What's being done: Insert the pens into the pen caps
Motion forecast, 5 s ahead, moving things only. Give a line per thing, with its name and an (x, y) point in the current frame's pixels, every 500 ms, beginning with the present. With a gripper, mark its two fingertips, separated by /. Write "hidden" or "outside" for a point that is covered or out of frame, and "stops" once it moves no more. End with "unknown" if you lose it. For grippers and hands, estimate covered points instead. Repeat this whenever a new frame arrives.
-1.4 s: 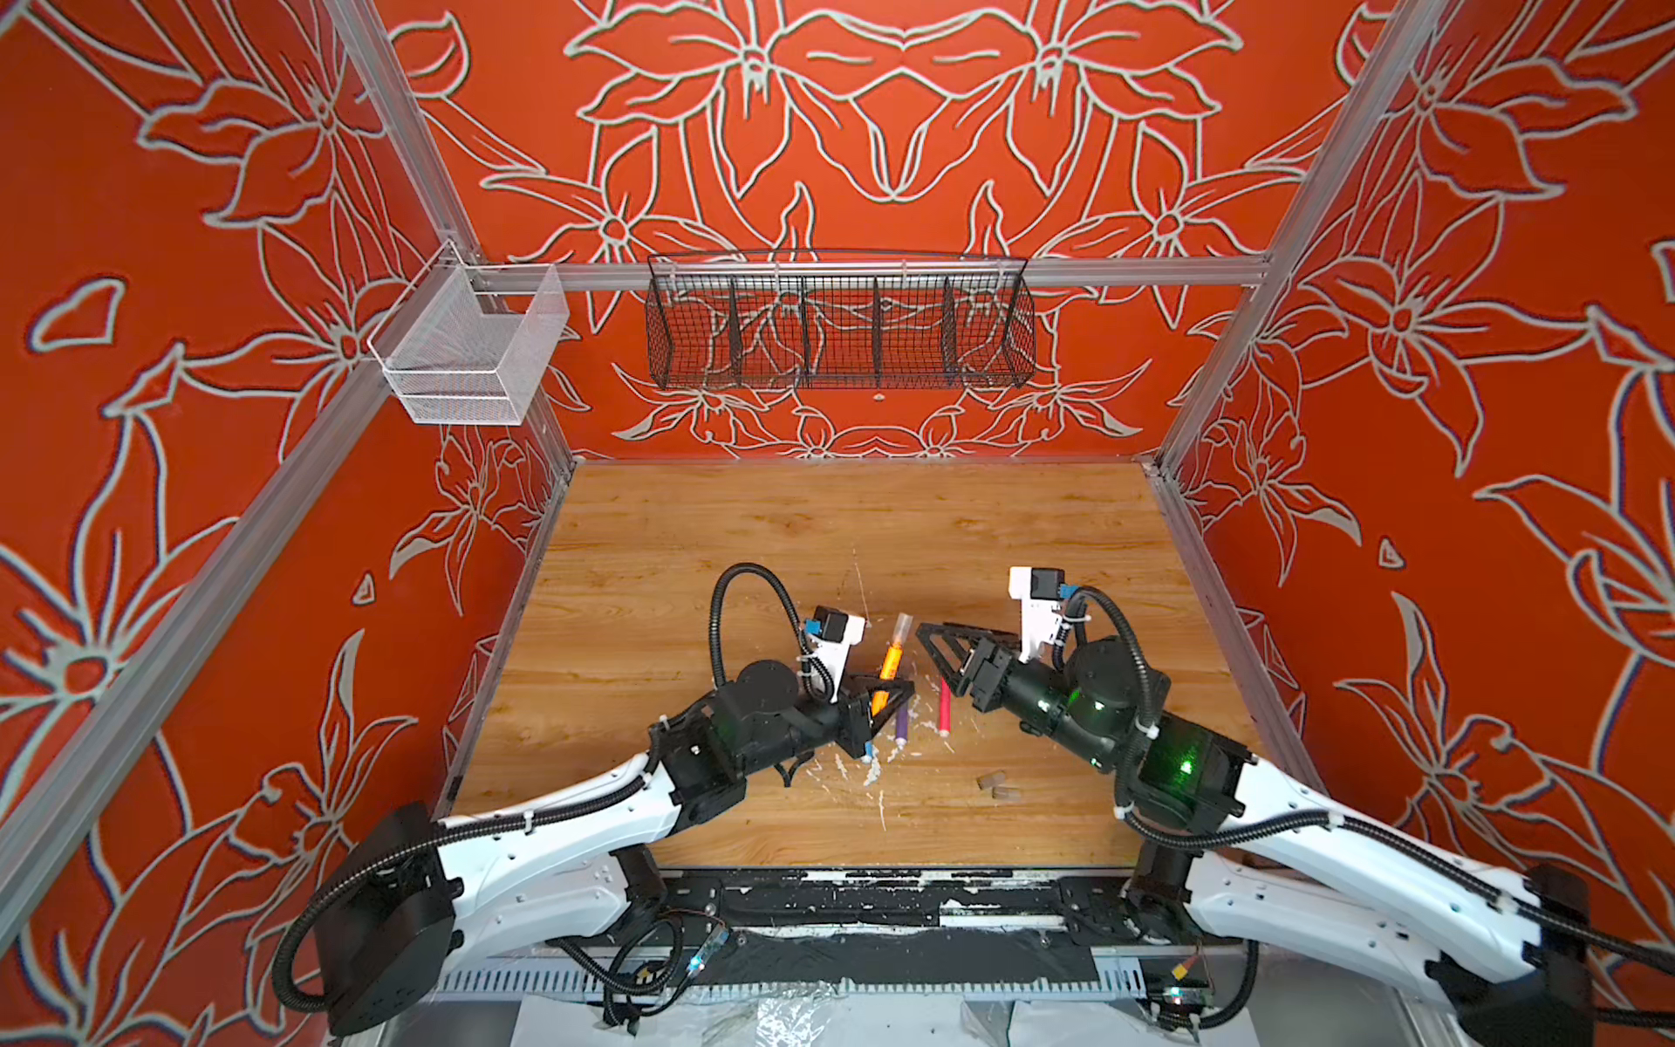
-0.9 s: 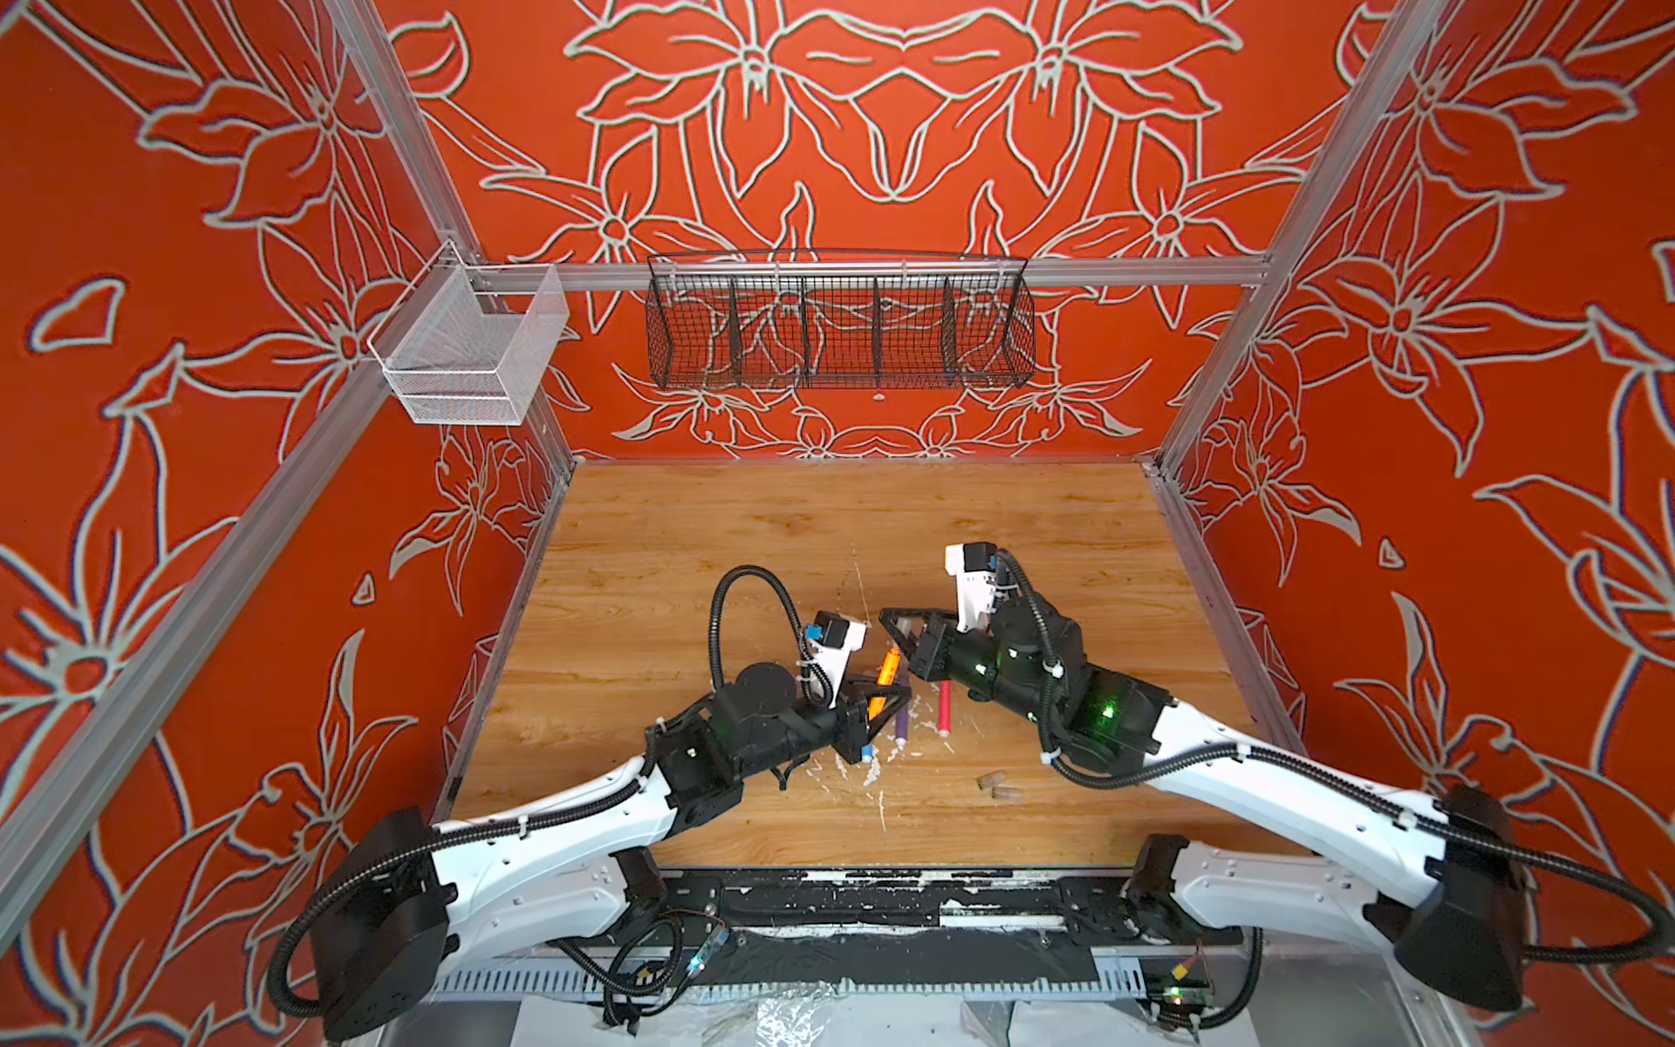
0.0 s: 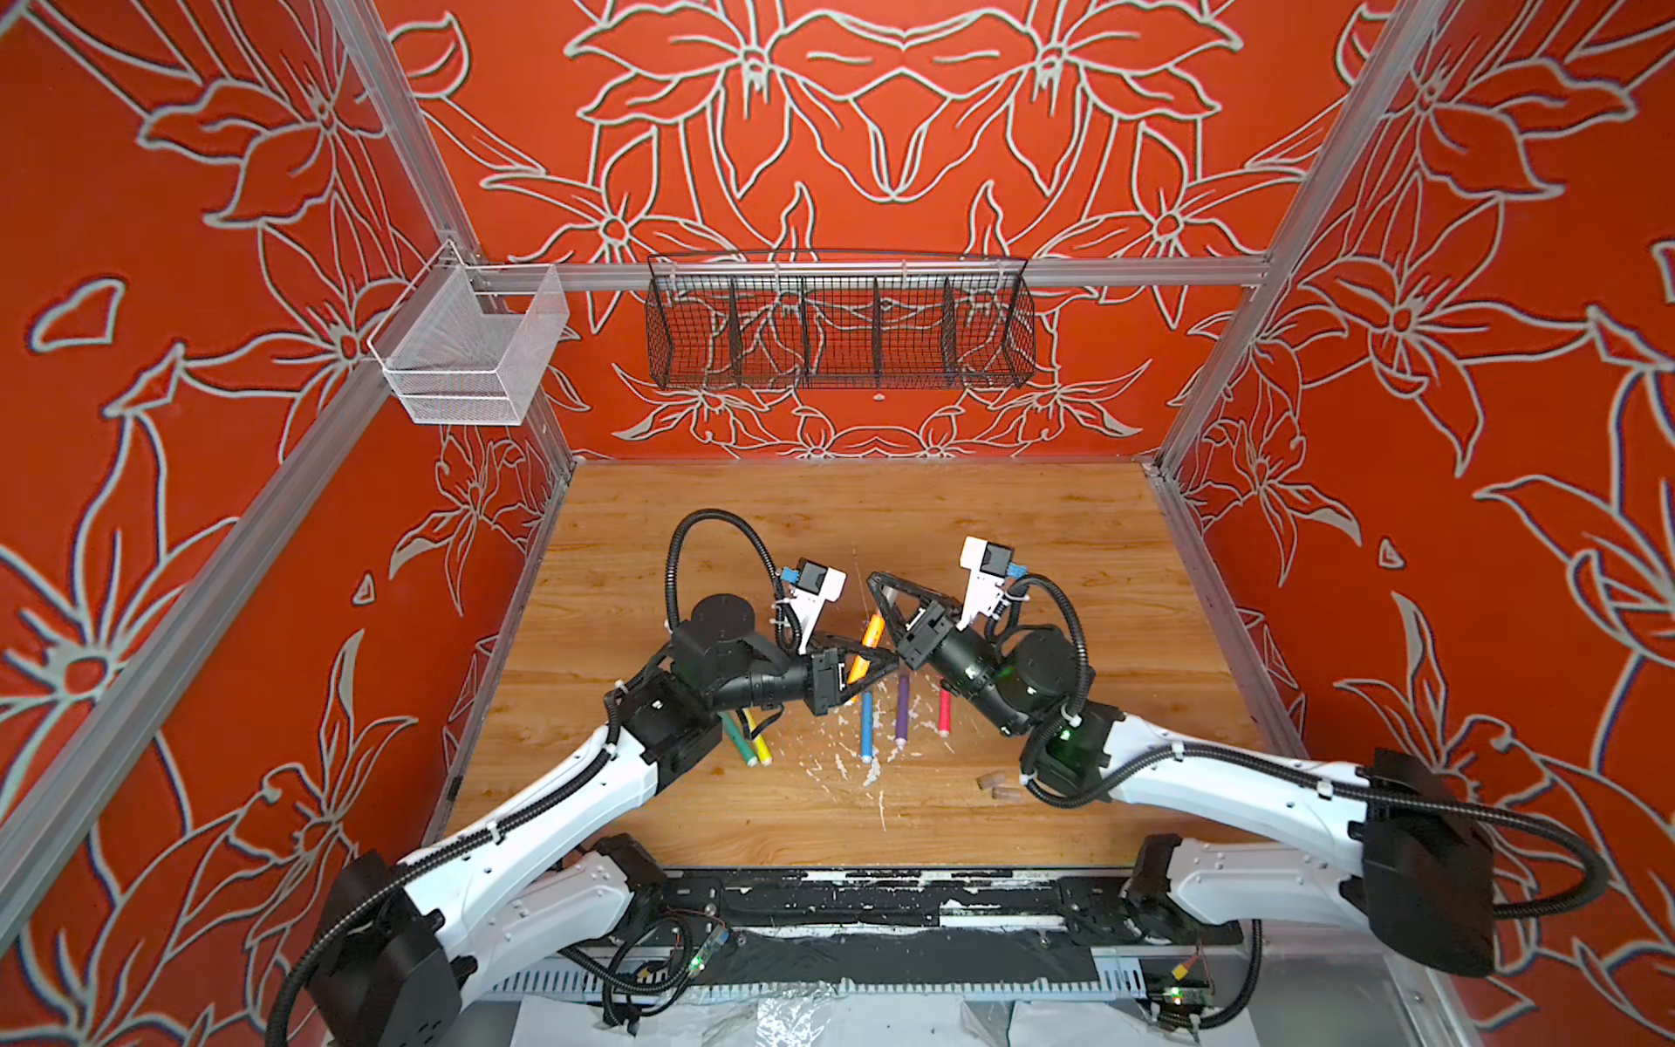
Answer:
orange pen with clear cap: (869, 639) hidden hidden hidden (814, 738) hidden hidden hidden (819, 733) hidden hidden
yellow pen: (754, 736) hidden hidden hidden hidden hidden hidden (767, 743) hidden (835, 694) (843, 689)
left gripper: (890, 654)/(898, 662) (868, 683)/(878, 687) (846, 711)/(857, 713) (823, 730)/(841, 730) (800, 737)/(832, 735) (772, 741)/(807, 737) (754, 744)/(786, 739) (756, 741)/(778, 737) (777, 717)/(792, 717) (817, 694)/(834, 698) (836, 691)/(854, 696)
right gripper: (869, 581)/(879, 576) (879, 623)/(889, 617) (889, 666)/(899, 658) (902, 690)/(913, 682) (918, 686)/(931, 679) (914, 690)/(925, 682) (909, 697)/(920, 689) (913, 693)/(923, 686) (897, 670)/(909, 662) (854, 658)/(867, 648) (839, 657)/(852, 647)

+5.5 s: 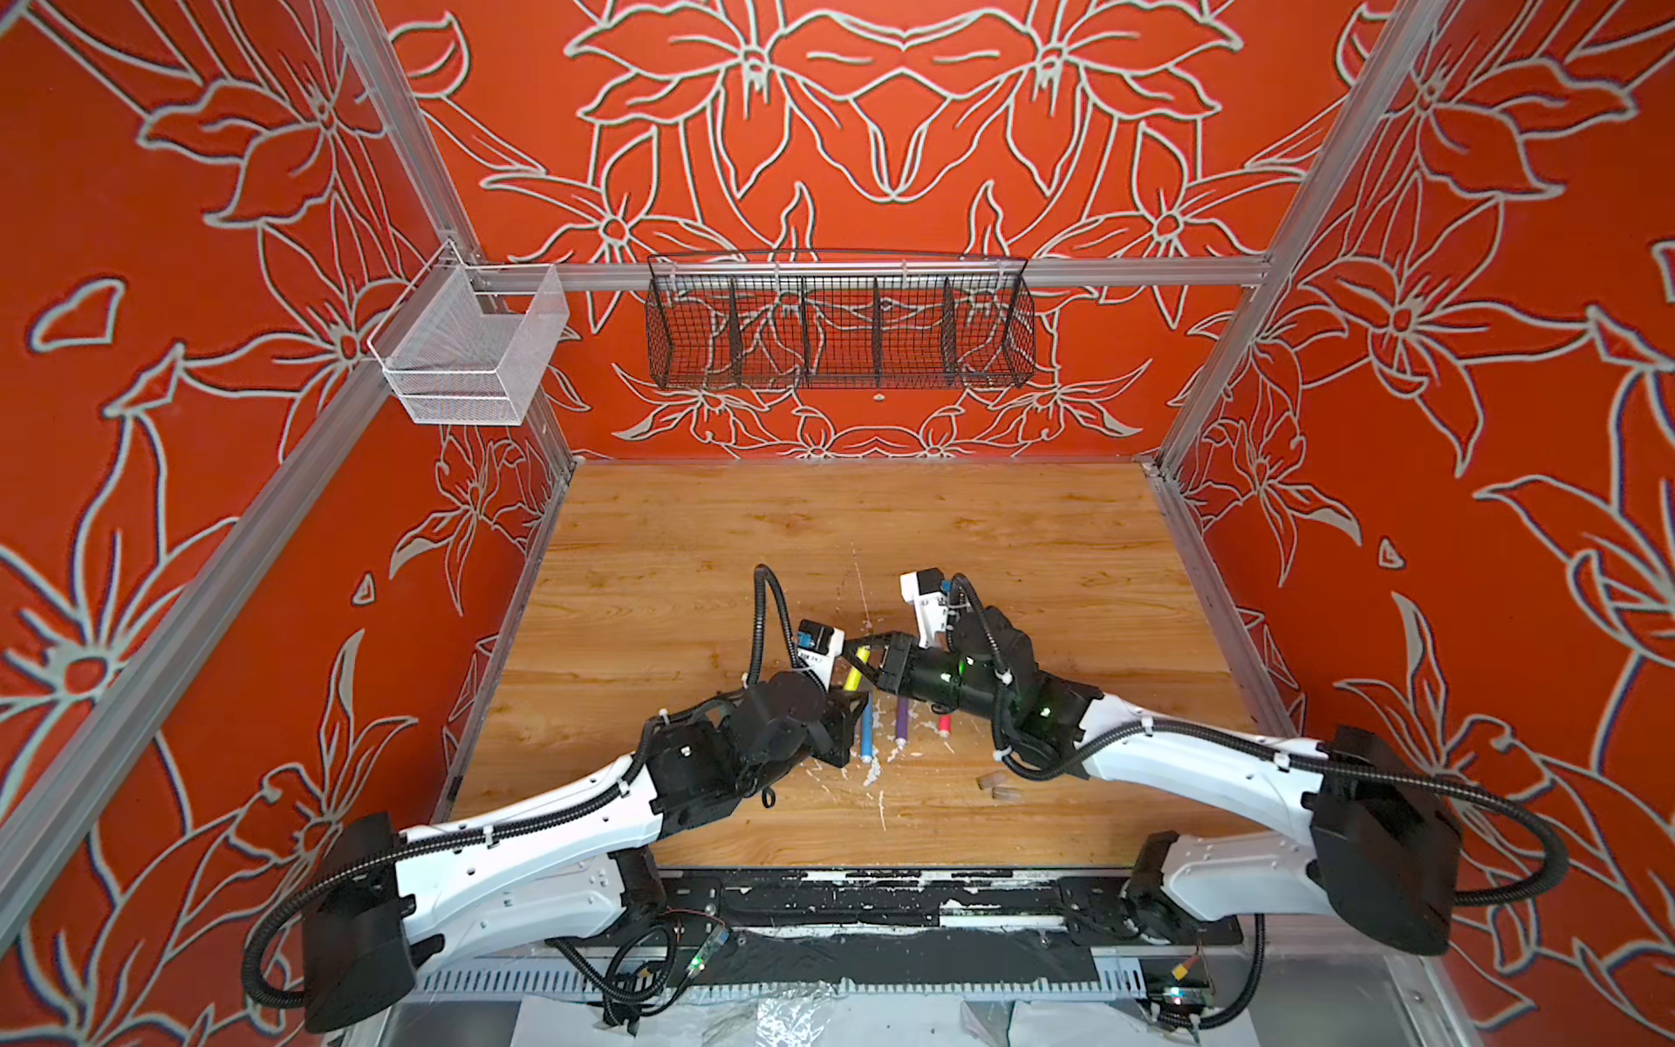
clear pen cap: (989, 780) (989, 780) hidden hidden hidden hidden hidden hidden hidden hidden (896, 639)
left gripper: (843, 691)/(861, 696) (832, 681)/(851, 683) (829, 682)/(847, 685) (827, 683)/(845, 686) (827, 683)/(845, 686) (825, 681)/(843, 686) (824, 681)/(843, 686) (826, 681)/(844, 686) (846, 704)/(862, 711) (866, 717)/(882, 725) (877, 722)/(892, 730)
right gripper: (845, 649)/(858, 639) (882, 673)/(895, 665) (946, 751)/(957, 735) (980, 796)/(992, 773) (977, 794)/(992, 770) (978, 789)/(990, 771) (980, 788)/(989, 774) (980, 786)/(988, 775) (958, 725)/(966, 716) (918, 662)/(926, 656) (894, 630)/(902, 625)

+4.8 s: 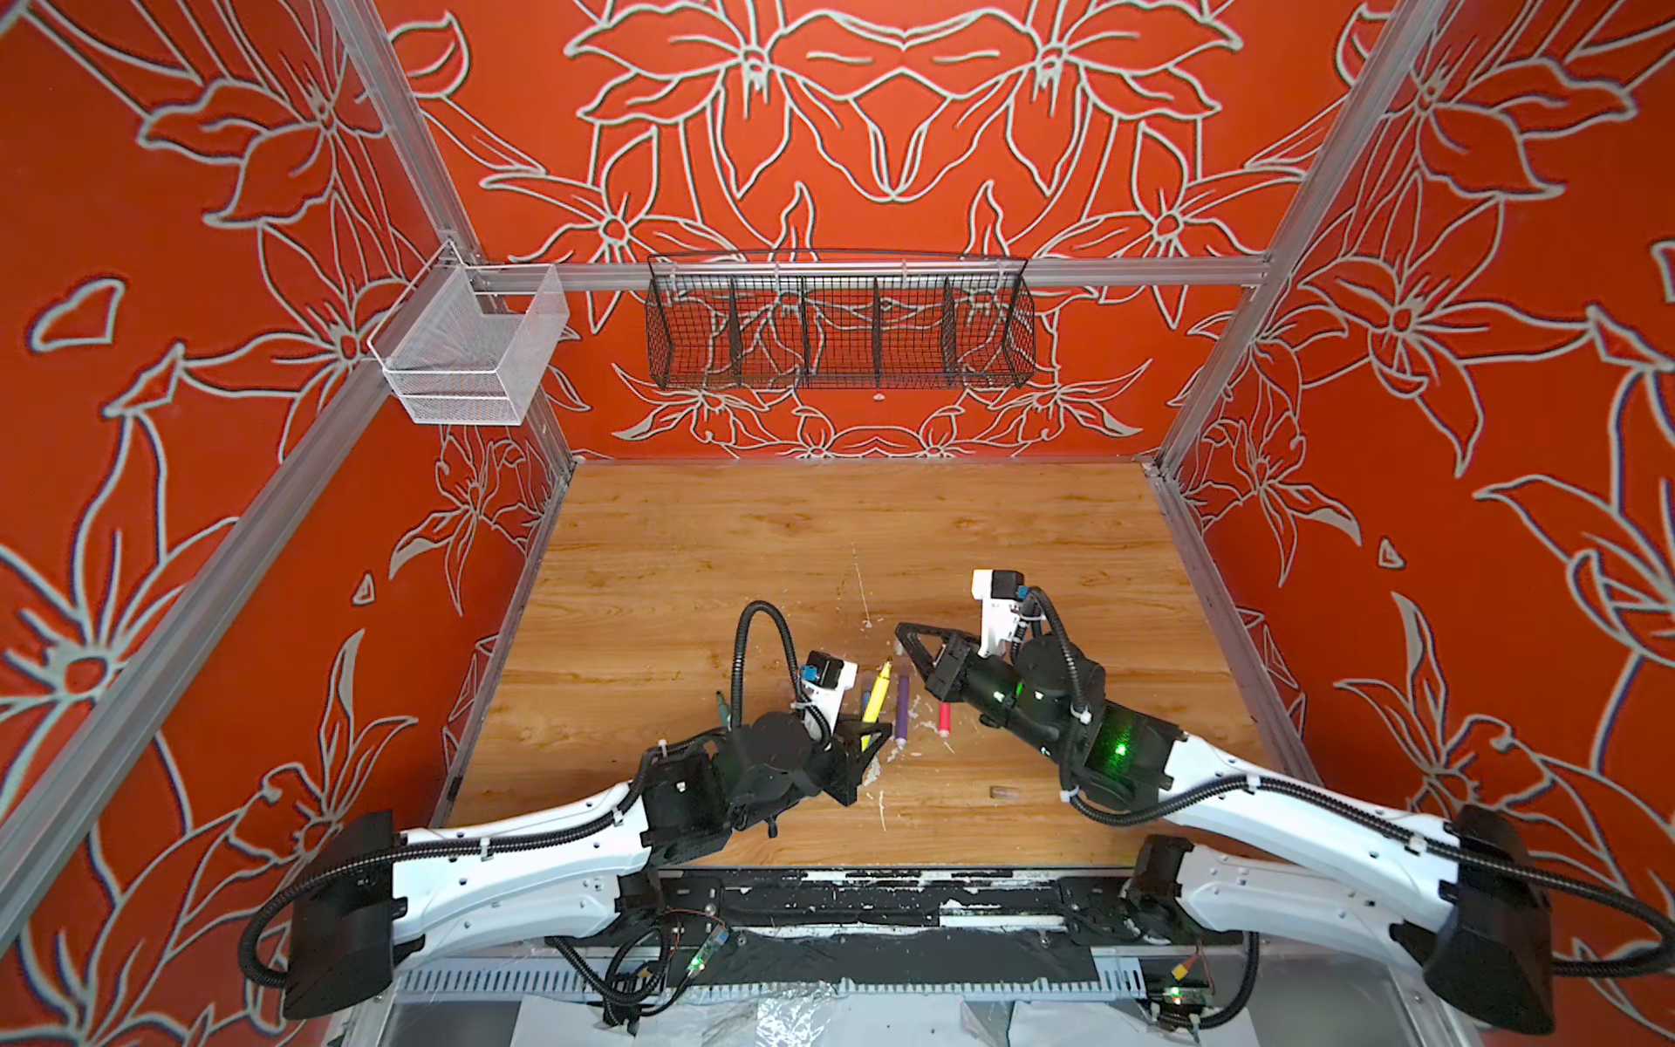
yellow pen: (874, 704) (874, 704) (874, 704) (872, 701) (874, 698) (870, 693) (867, 690) (864, 687) (864, 683) (855, 653) (835, 621)
clear pen cap: (898, 639) (895, 640) (891, 643) (886, 651) (891, 648) (886, 642) (882, 637) (878, 632) (879, 628) (871, 604) (845, 571)
left gripper: (877, 722)/(892, 730) (877, 722)/(892, 730) (876, 721)/(892, 729) (876, 717)/(891, 725) (882, 713)/(895, 721) (881, 707)/(894, 715) (879, 700)/(892, 708) (877, 693)/(890, 701) (877, 691)/(890, 699) (866, 665)/(879, 672) (839, 634)/(857, 639)
right gripper: (895, 631)/(903, 626) (894, 629)/(901, 624) (888, 631)/(896, 626) (881, 643)/(889, 638) (886, 640)/(894, 635) (879, 632)/(888, 627) (870, 621)/(884, 615) (861, 610)/(880, 603) (856, 600)/(872, 592) (863, 607)/(877, 601) (857, 638)/(877, 631)

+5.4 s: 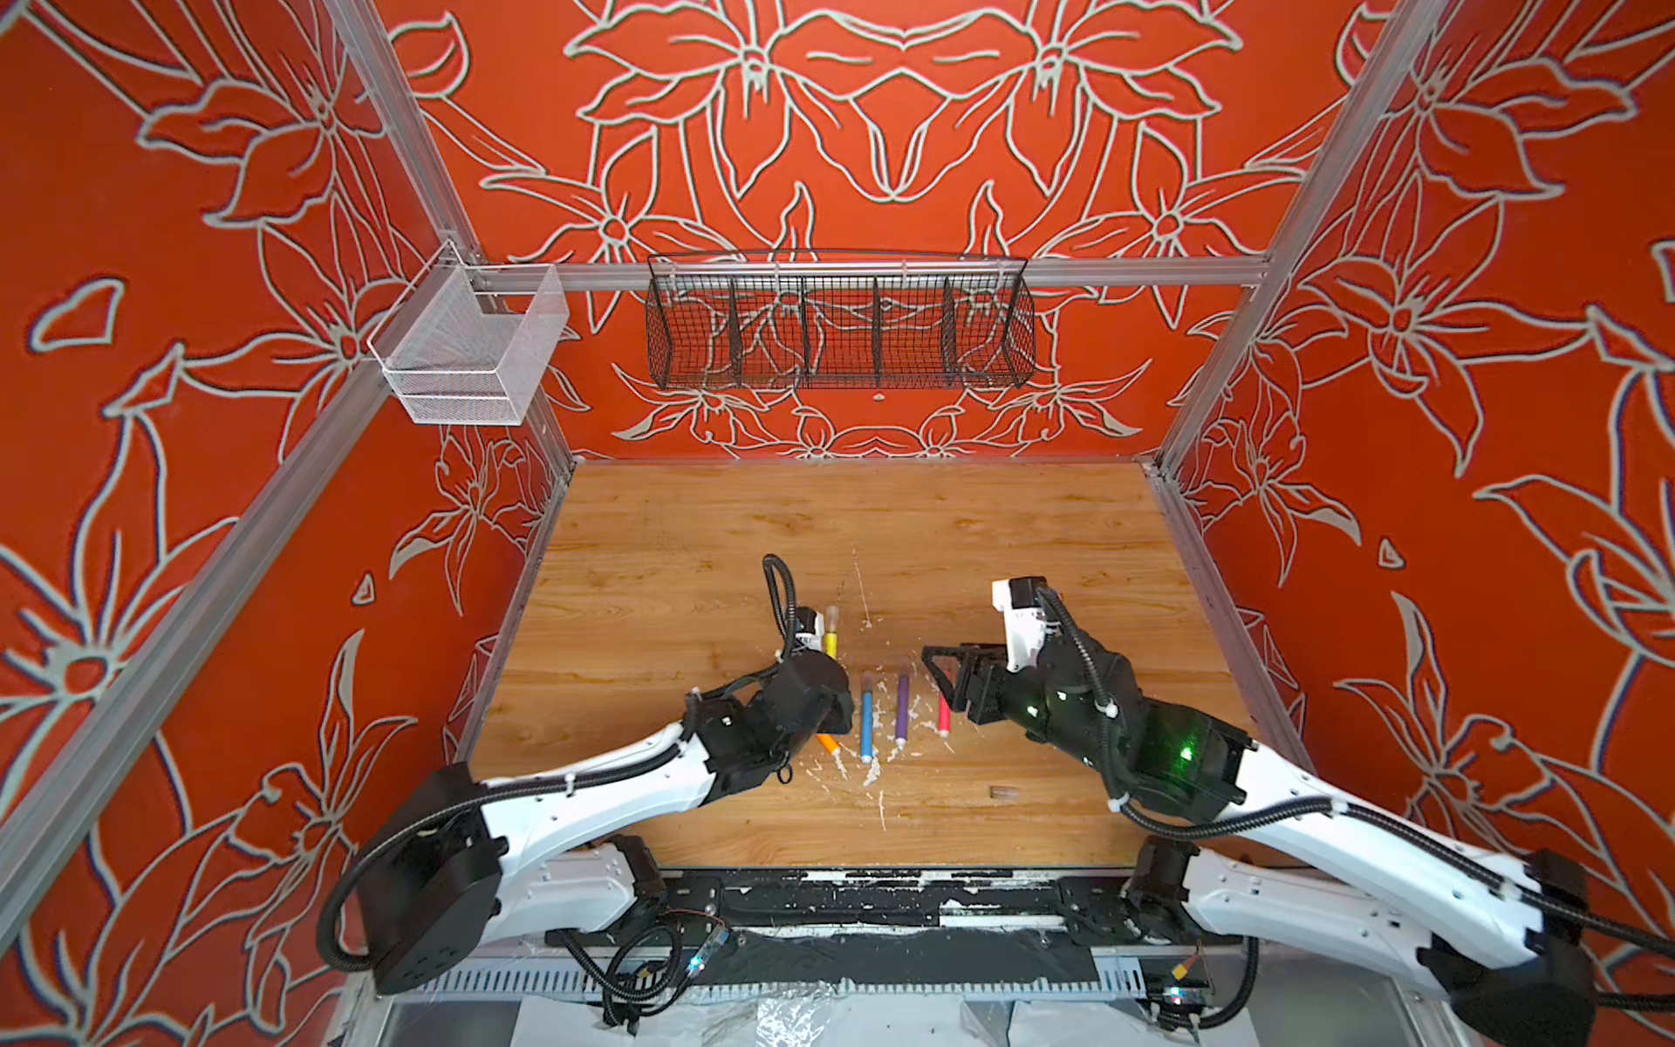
yellow pen: (830, 660) hidden hidden (853, 715) (853, 715) (853, 715) (853, 715) hidden hidden hidden hidden
green pen: hidden (730, 730) (730, 730) hidden hidden hidden (811, 686) (833, 693) (856, 696) stops
clear pen cap: (832, 618) hidden hidden hidden (856, 673) (856, 673) (856, 673) hidden hidden hidden hidden
left gripper: (822, 678)/(843, 681) (840, 712)/(858, 715) (843, 717)/(866, 717) (804, 721)/(841, 722) (733, 745)/(767, 740) (733, 738)/(754, 735) (775, 717)/(792, 717) (826, 706)/(844, 710) (848, 705)/(867, 711) stops
right gripper: (921, 654)/(937, 647) (950, 678)/(960, 670) (950, 678)/(960, 670) (948, 679)/(959, 674) (942, 683)/(952, 678) (938, 685)/(949, 678) (888, 678)/(902, 669) (847, 671)/(861, 661) (846, 669)/(859, 658) (854, 667)/(867, 657) (899, 712)/(915, 698)

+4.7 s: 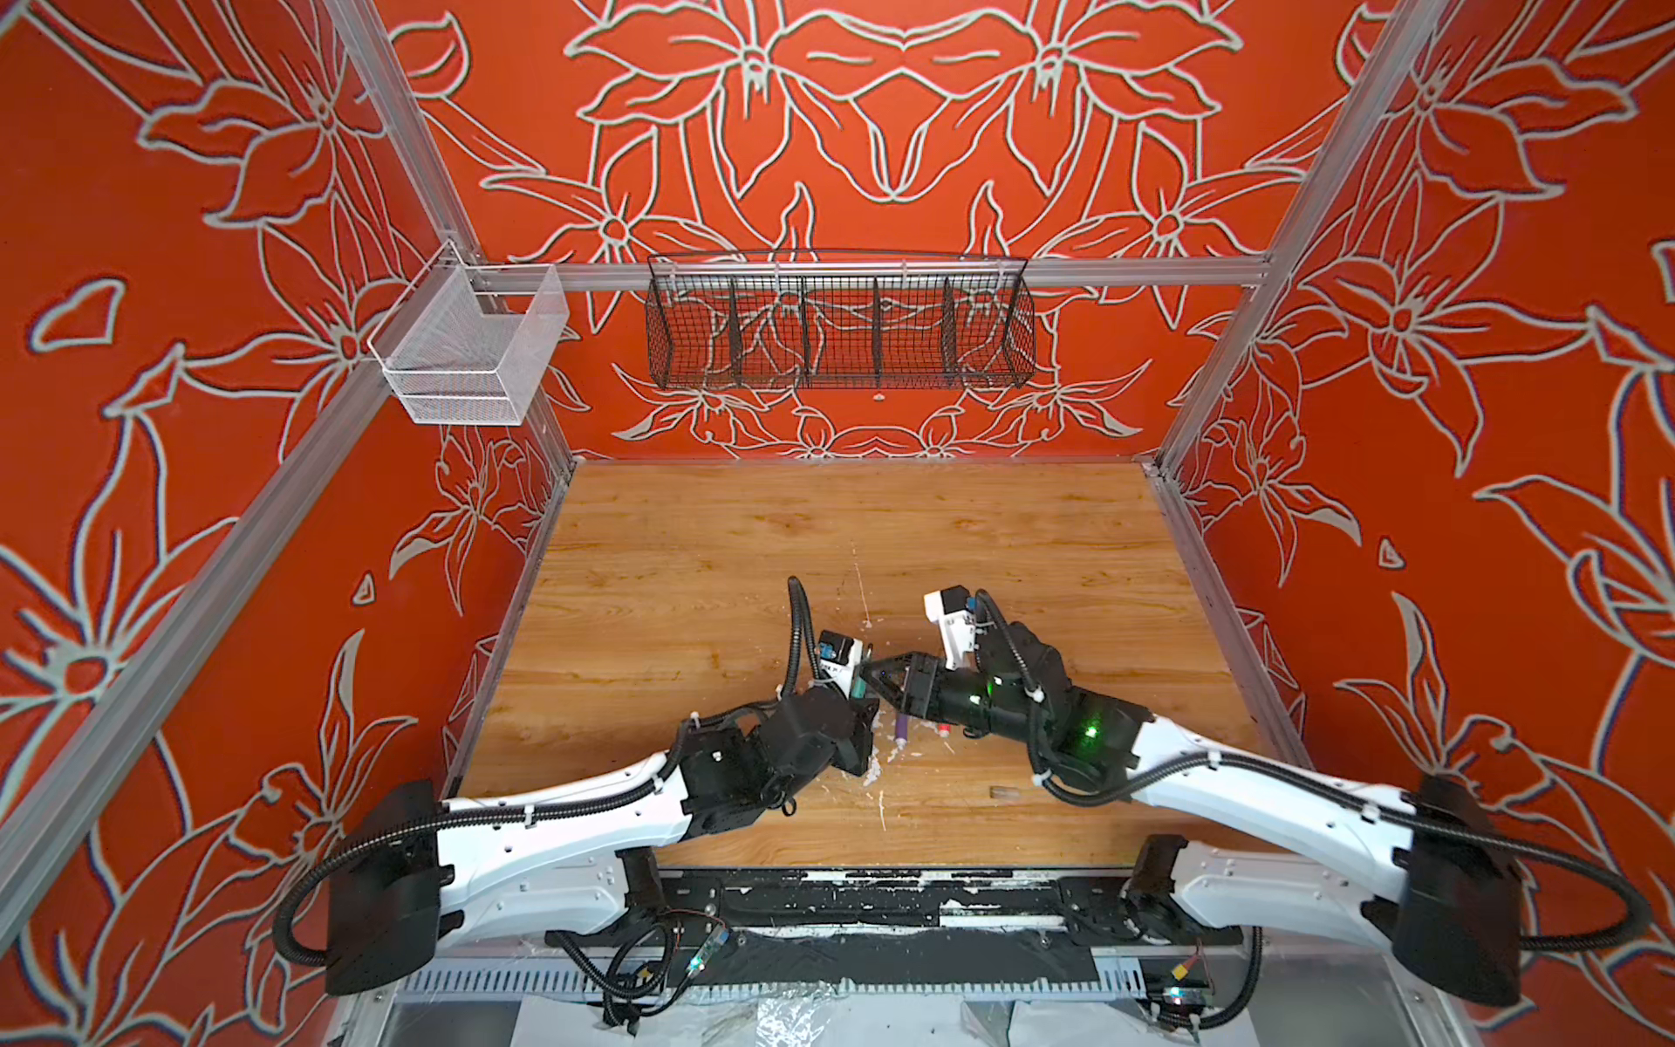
green pen: (858, 694) (848, 682) (839, 673) (835, 673) (835, 673) (854, 695) (884, 715) (904, 720) stops
clear pen cap: (1002, 790) hidden hidden hidden hidden hidden hidden (940, 651) (928, 654) stops
left gripper: (853, 701)/(872, 707) (844, 692)/(864, 698) (836, 686)/(857, 691) (832, 686)/(853, 691) (832, 686)/(853, 691) (853, 708)/(871, 715) (887, 733)/(903, 741) (910, 740)/(926, 748) (917, 733)/(933, 741) stops
right gripper: (861, 670)/(877, 660) (932, 749)/(948, 731) (983, 805)/(1000, 782) (985, 802)/(1001, 781) (996, 797)/(1005, 784) (990, 759)/(998, 750) (962, 691)/(970, 685) (935, 649)/(943, 644) (922, 653)/(929, 647) stops

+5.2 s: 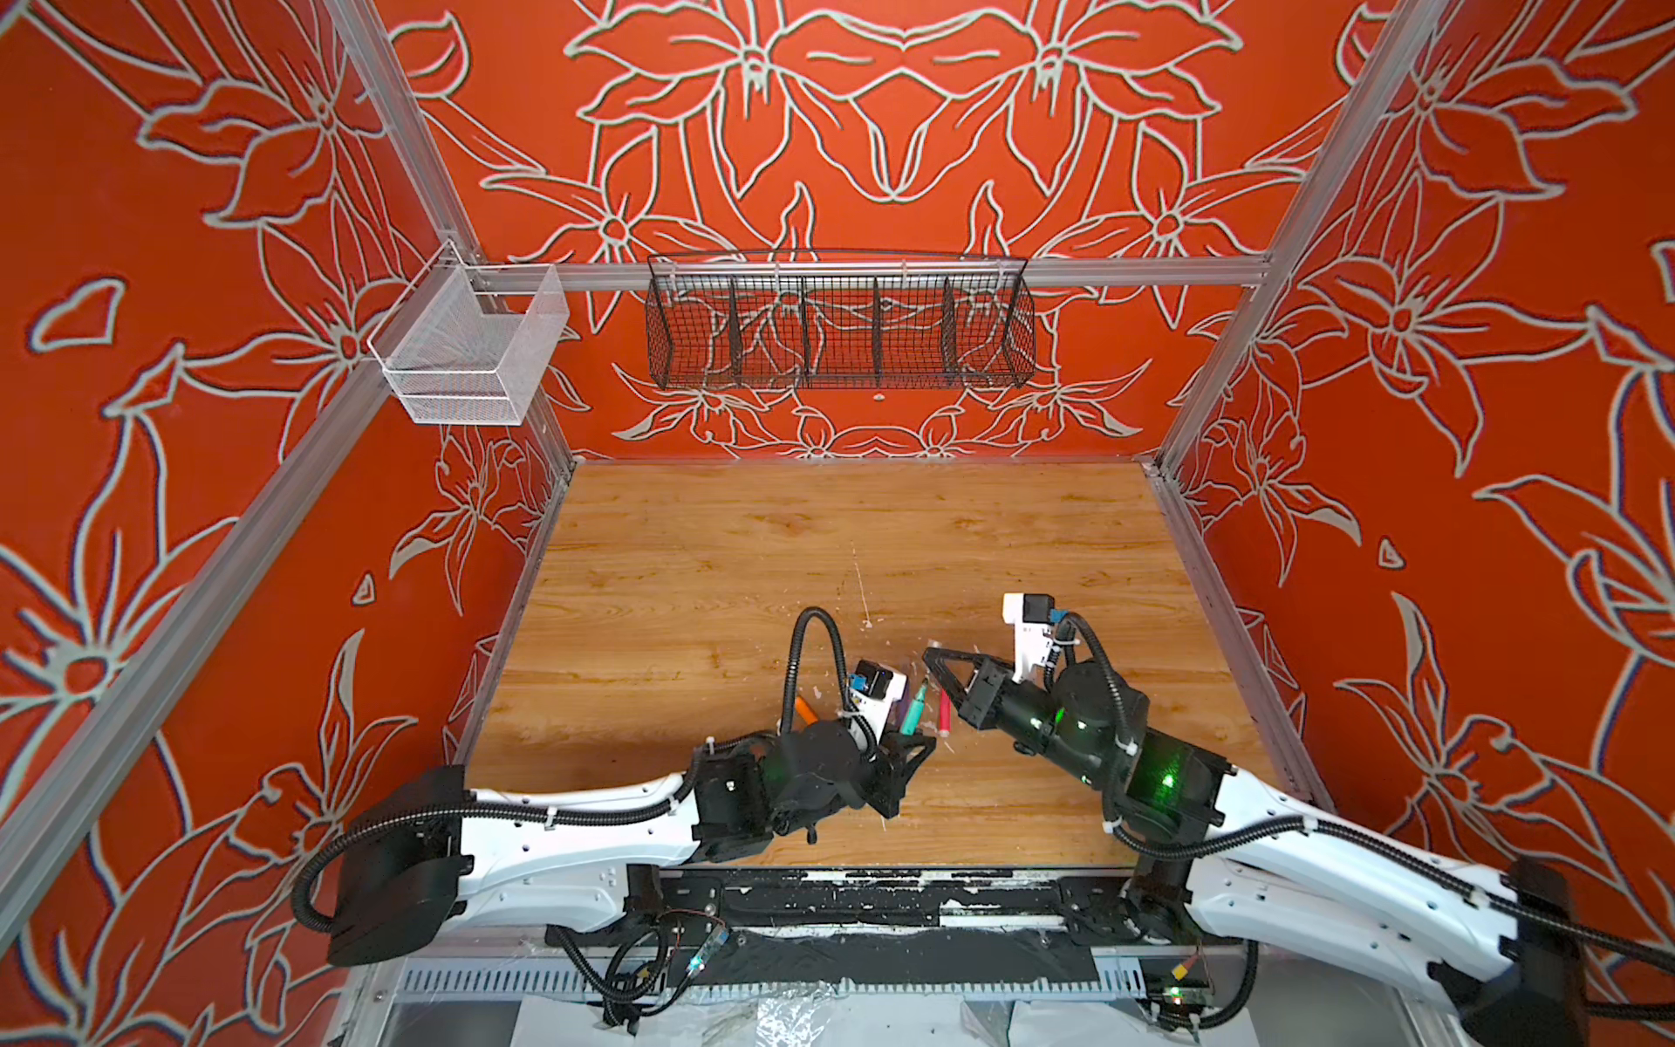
green pen: (911, 717) (908, 715) (903, 710) (899, 705) (881, 688) (866, 673) (870, 684) (874, 696) (869, 673) (858, 644) (836, 646)
clear pen cap: (929, 657) (926, 657) (920, 658) (915, 659) (896, 639) (879, 620) (885, 640) (890, 660) (888, 632) (879, 599) (855, 605)
left gripper: (924, 736)/(937, 743) (919, 733)/(932, 741) (919, 726)/(931, 734) (919, 719)/(929, 726) (906, 697)/(917, 705) (895, 678)/(906, 686) (896, 692)/(907, 700) (898, 707)/(908, 715) (894, 684)/(903, 691) (885, 657)/(892, 665) (858, 655)/(866, 665)
right gripper: (921, 654)/(929, 649) (919, 657)/(926, 652) (913, 658)/(920, 653) (907, 659)/(915, 654) (906, 679)/(919, 671) (913, 686)/(932, 673) (892, 657)/(910, 647) (872, 628)/(887, 620) (874, 602)/(886, 596) (869, 573)/(879, 568) (845, 584)/(855, 579)

